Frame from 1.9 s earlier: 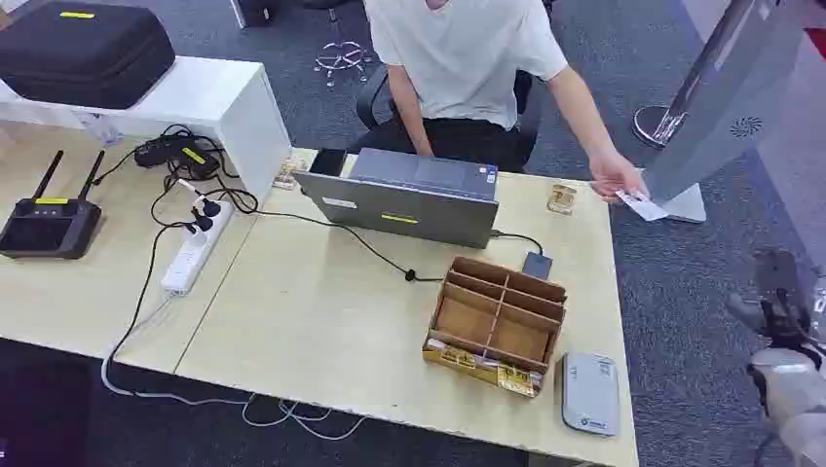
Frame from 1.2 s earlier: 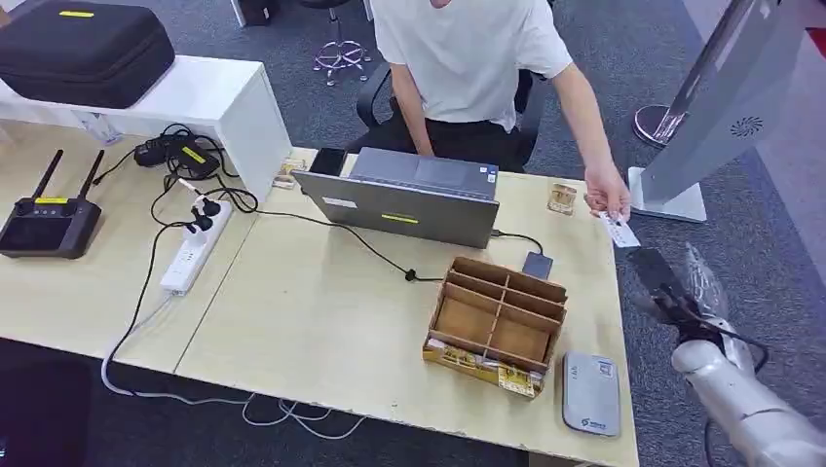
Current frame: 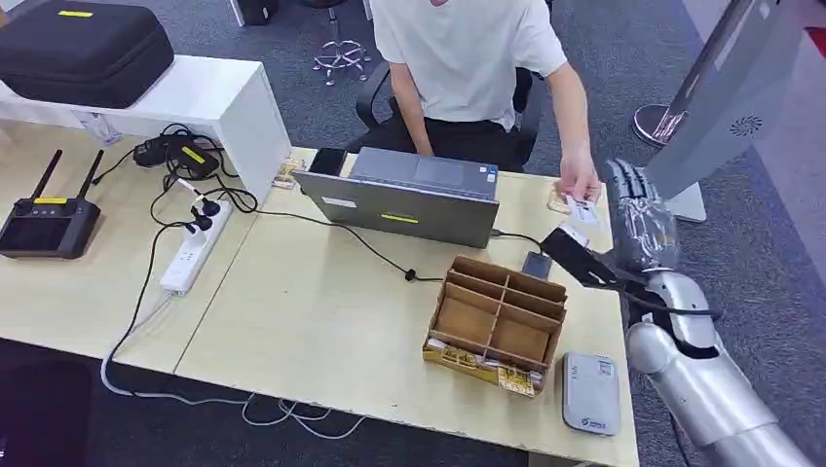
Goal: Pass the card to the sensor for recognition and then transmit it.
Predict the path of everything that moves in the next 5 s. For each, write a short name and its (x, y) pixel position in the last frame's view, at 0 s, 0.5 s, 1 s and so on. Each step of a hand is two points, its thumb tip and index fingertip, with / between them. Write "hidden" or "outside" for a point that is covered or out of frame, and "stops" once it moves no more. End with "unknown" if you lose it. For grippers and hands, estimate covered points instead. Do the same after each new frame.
white card: (583, 210) (608, 179) (683, 153) (689, 159) (699, 139) (700, 147) (704, 213) (701, 288) (673, 322) (644, 356) (636, 349)
hand (human) on the left: (578, 199)/(592, 201) (603, 169)/(617, 177) (674, 144)/(688, 151) (688, 146)/(703, 152) (701, 134)/(689, 148) (575, 102)/(564, 117) (455, 107)/(455, 119) (435, 135)/(438, 144) (436, 135)/(440, 144) (436, 135)/(441, 144) (484, 152)/(478, 159)
right hand (robot): (600, 209)/(612, 161) (613, 191)/(665, 101) (695, 167)/(765, 55) (690, 174)/(764, 58) (702, 150)/(741, 104) (699, 154)/(726, 139) (702, 218)/(734, 207) (699, 291)/(733, 283) (670, 326)/(698, 315) (640, 360)/(662, 347) (633, 352)/(654, 338)

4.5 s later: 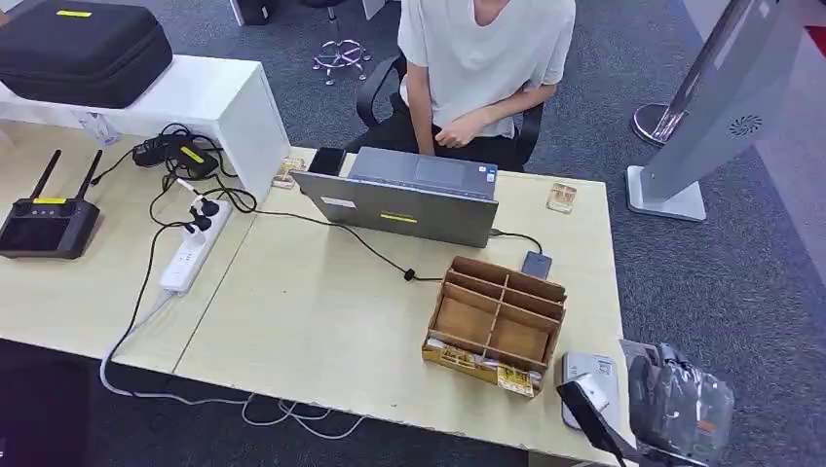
white card: (644, 356) (636, 349) (629, 341) (621, 334) (611, 268) (602, 202) (592, 135) (514, 183) stops
hand (human) on the left: (436, 135)/(441, 144) (484, 152)/(478, 159) (533, 169)/(515, 174) (581, 186)/(551, 188) (588, 170)/(571, 174) (595, 154)/(592, 160) (603, 138)/(612, 146) (520, 174)/(528, 181) (509, 174)/(516, 181) (509, 195)/(521, 205) (510, 225)/(528, 236)
right hand (robot): (640, 360)/(662, 347) (633, 352)/(654, 338) (626, 344)/(647, 330) (619, 335)/(639, 321) (618, 279)/(645, 244) (617, 222)/(652, 166) (616, 165)/(658, 89) (601, 217)/(666, 124) (624, 290)/(704, 208) (594, 347)/(657, 267) (549, 398)/(586, 318)

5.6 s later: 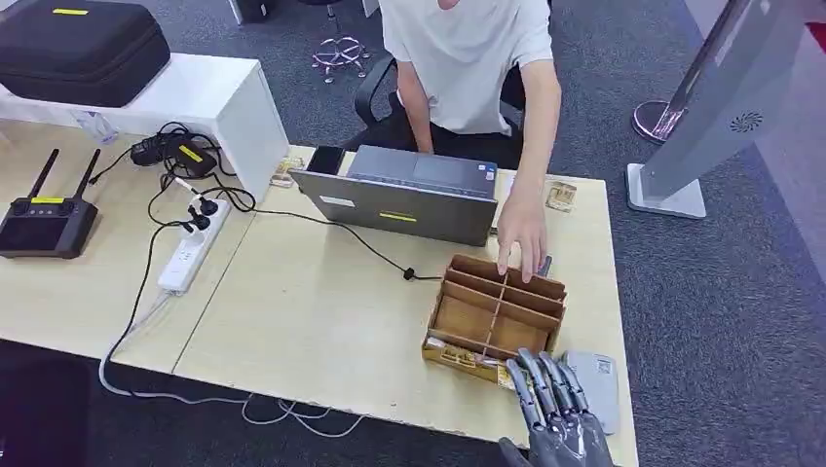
brown divided organizer box: (496, 325) (498, 307) (497, 311) (497, 311) (497, 311) (497, 311) (497, 313) (498, 316) stops
yellow packet: (518, 379) hidden hidden (520, 362) hidden hidden hidden hidden (550, 263) (553, 244) (559, 211)
hand (human) on the left: (502, 272)/(527, 280) (503, 258)/(528, 266) (505, 259)/(529, 267) (461, 129)/(469, 134) (452, 133)/(459, 140) (444, 138)/(450, 145) (470, 156)/(470, 166) (519, 183)/(509, 198) (568, 211)/(548, 230) (586, 211)/(570, 231) (584, 194)/(581, 212)
right hand (robot): (503, 440)/(510, 361) (496, 412)/(490, 343) (489, 384)/(492, 315) (501, 375)/(506, 306) (510, 373)/(513, 322) (519, 370)/(520, 339) (531, 348)/(532, 322) (545, 312)/(547, 282) (560, 276)/(562, 242) (582, 241)/(599, 191) (609, 206)/(652, 134)

